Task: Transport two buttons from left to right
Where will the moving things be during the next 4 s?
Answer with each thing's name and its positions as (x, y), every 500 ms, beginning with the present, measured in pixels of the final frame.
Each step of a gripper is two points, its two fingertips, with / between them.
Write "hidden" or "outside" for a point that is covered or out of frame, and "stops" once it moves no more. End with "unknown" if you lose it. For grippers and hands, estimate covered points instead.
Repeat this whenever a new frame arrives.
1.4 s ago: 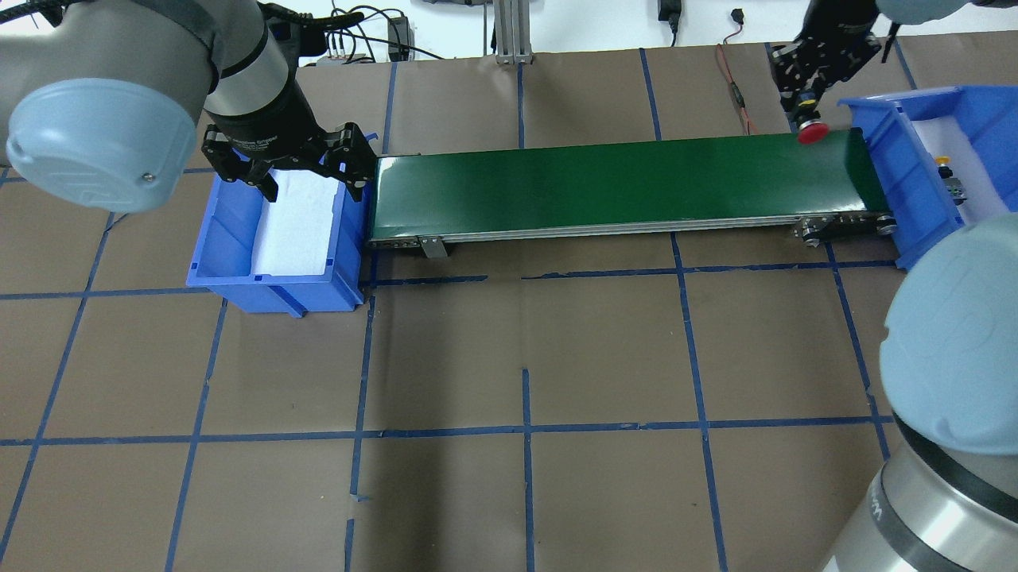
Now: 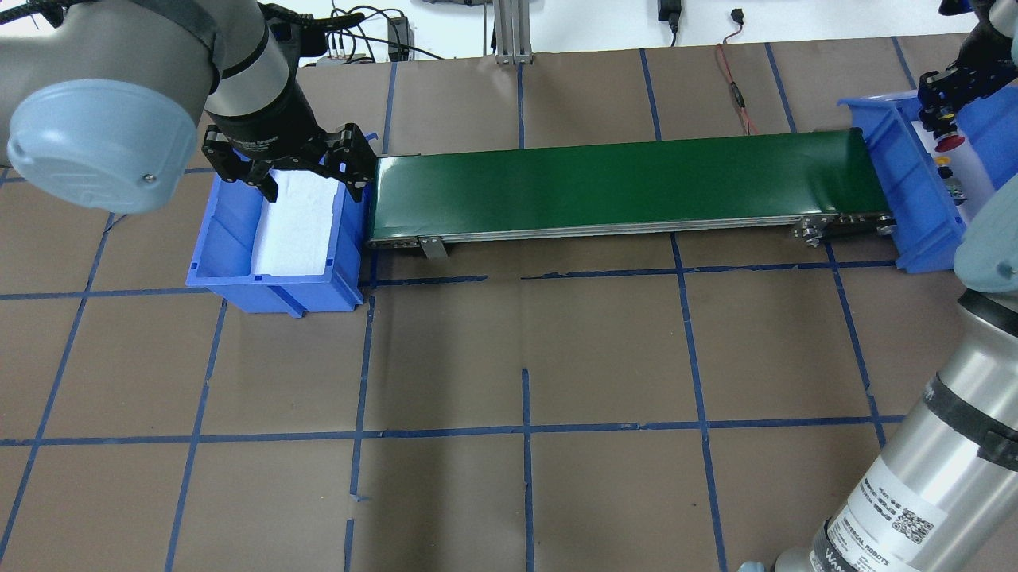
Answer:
robot's right gripper: (929, 114)/(949, 110) (921, 122)/(942, 119) (916, 113)/(955, 106) (855, 73)/(915, 62) (733, 93)/(802, 83) (692, 141)/(767, 131) (687, 130)/(765, 126) (686, 125)/(764, 121) (687, 121)/(765, 117)

